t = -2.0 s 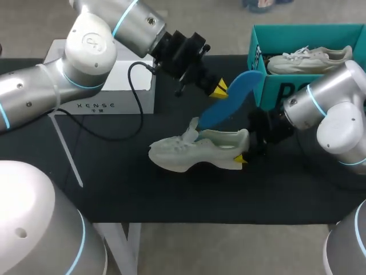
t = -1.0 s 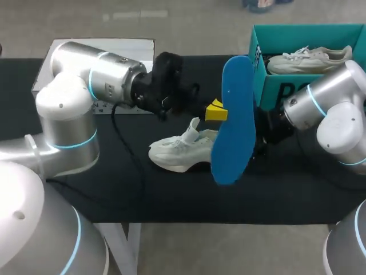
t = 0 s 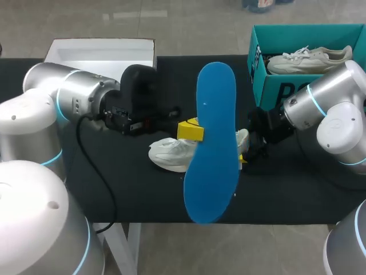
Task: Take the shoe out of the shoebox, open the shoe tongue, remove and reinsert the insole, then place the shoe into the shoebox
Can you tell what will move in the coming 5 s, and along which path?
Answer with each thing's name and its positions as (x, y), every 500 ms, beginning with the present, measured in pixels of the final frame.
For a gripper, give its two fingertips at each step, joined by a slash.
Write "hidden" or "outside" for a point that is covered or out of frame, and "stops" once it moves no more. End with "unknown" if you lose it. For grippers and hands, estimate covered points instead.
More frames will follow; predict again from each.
robot's right gripper: (236, 161)/(234, 144) (236, 161)/(234, 144) (236, 163)/(234, 142) (238, 159)/(237, 138) (240, 153)/(238, 130) (240, 154)/(237, 131) (237, 147)/(238, 124) (238, 148)/(239, 125) (238, 148)/(239, 125) (229, 137)/(229, 113) (216, 142)/(218, 120)

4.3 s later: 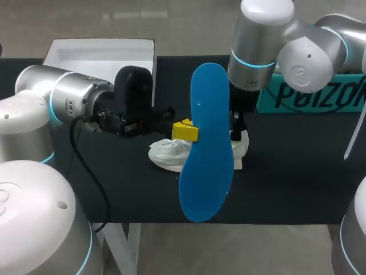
white sneaker: (200, 150) (200, 150) (200, 150) (200, 150) (201, 150) (204, 137) (210, 131) (208, 130) (209, 130) (212, 134) (214, 137)
robot's right gripper: (234, 142)/(234, 119) (221, 139)/(221, 115) (212, 143)/(213, 121) (210, 140)/(211, 135) (212, 138)/(212, 137) (214, 127)/(215, 127) (220, 129)/(221, 129) (214, 127)/(216, 126) (216, 127)/(217, 126) (219, 130)/(220, 130) (221, 135)/(225, 135)

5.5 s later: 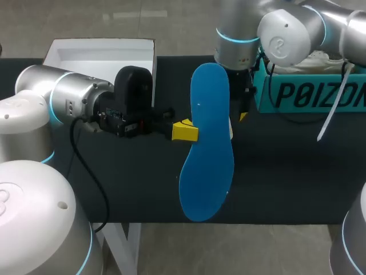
blue and black insole: (208, 144) (208, 144) (208, 144) (208, 144) (208, 144) (208, 144) (208, 145) (202, 126) (192, 94) (197, 81) (203, 70)
robot's left gripper: (197, 134)/(197, 134) (197, 134)/(197, 134) (197, 134)/(197, 134) (197, 134)/(197, 134) (197, 134)/(197, 134) (197, 134)/(197, 134) (197, 134)/(197, 134) (190, 125)/(190, 125) (183, 91)/(183, 92) (186, 86)/(186, 86) (195, 69)/(194, 70)
robot's right gripper: (211, 124)/(235, 120) (213, 125)/(240, 121) (217, 88)/(245, 96) (231, 58)/(251, 79) (241, 49)/(250, 75) (264, 29)/(262, 62) (263, 21)/(260, 54) stops

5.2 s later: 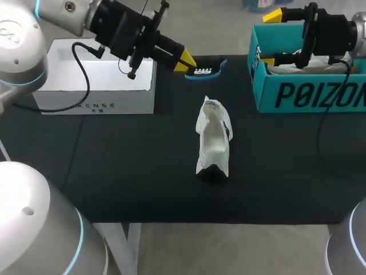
blue and black insole: (206, 68) (212, 63) (226, 61) (236, 60) (236, 62) (235, 64) (234, 65) (230, 67) (227, 70) (224, 73) (222, 70)
robot's left gripper: (194, 68)/(194, 69) (201, 62)/(201, 63) (218, 56)/(218, 57) (227, 62)/(227, 62) (227, 62)/(227, 62) (216, 54)/(198, 68) (215, 44)/(187, 64) (196, 38)/(166, 59) (214, 28)/(177, 40) (234, 26)/(195, 27) (237, 29)/(198, 27)
robot's right gripper: (263, 21)/(258, 55) (260, 24)/(256, 57) (249, 22)/(247, 54) (241, 32)/(241, 49) (240, 42)/(240, 44) (239, 46)/(239, 48) (237, 47)/(237, 49) (233, 48)/(233, 50) (232, 53)/(232, 55) (227, 57)/(227, 58) (225, 54)/(225, 56)

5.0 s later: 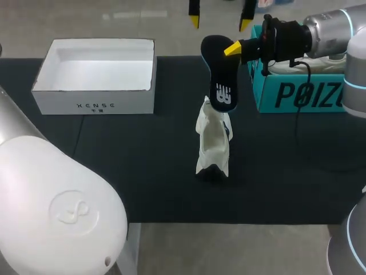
blue and black insole: (222, 70) (220, 71) (220, 72) (219, 72) (218, 70) (220, 52) (219, 52) (218, 52) (217, 52) (215, 54) (213, 54)
robot's left gripper: (237, 29)/(198, 27) (239, 28)/(200, 26) (233, 16)/(194, 20) (209, 18)/(173, 30) (201, 19)/(173, 38) (205, 9)/(186, 41) (206, 19)/(198, 46) (209, 24)/(206, 38) (216, 35)/(215, 36) (212, 38)/(211, 40) (208, 40)/(208, 41)
robot's right gripper: (225, 54)/(225, 56) (224, 55)/(224, 56) (224, 55)/(224, 57) (222, 56)/(222, 58) (221, 53)/(221, 55) (225, 33)/(225, 35) (224, 30)/(224, 32) (222, 31)/(221, 33) (222, 32)/(222, 34) (236, 31)/(237, 49) (243, 23)/(247, 54)

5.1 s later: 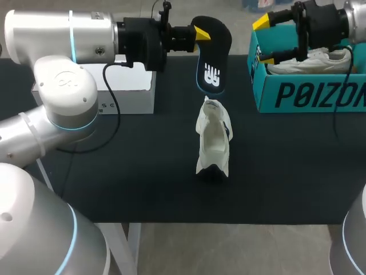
blue and black insole: (213, 54) (211, 54) (212, 55) (212, 81) (210, 114) (210, 133) (211, 134) (212, 142) (217, 147) (220, 152) (217, 153)
robot's left gripper: (208, 39)/(208, 41) (207, 40)/(207, 42) (208, 40)/(207, 42) (211, 52)/(211, 54) (212, 102)/(211, 103) (208, 127)/(207, 128) (209, 127)/(208, 128) (214, 135)/(213, 136) (219, 138)/(218, 139) (222, 146)/(221, 147) (219, 145)/(218, 146)
robot's right gripper: (251, 28)/(255, 56) (297, 42)/(307, 66) (316, 45)/(326, 69) stops

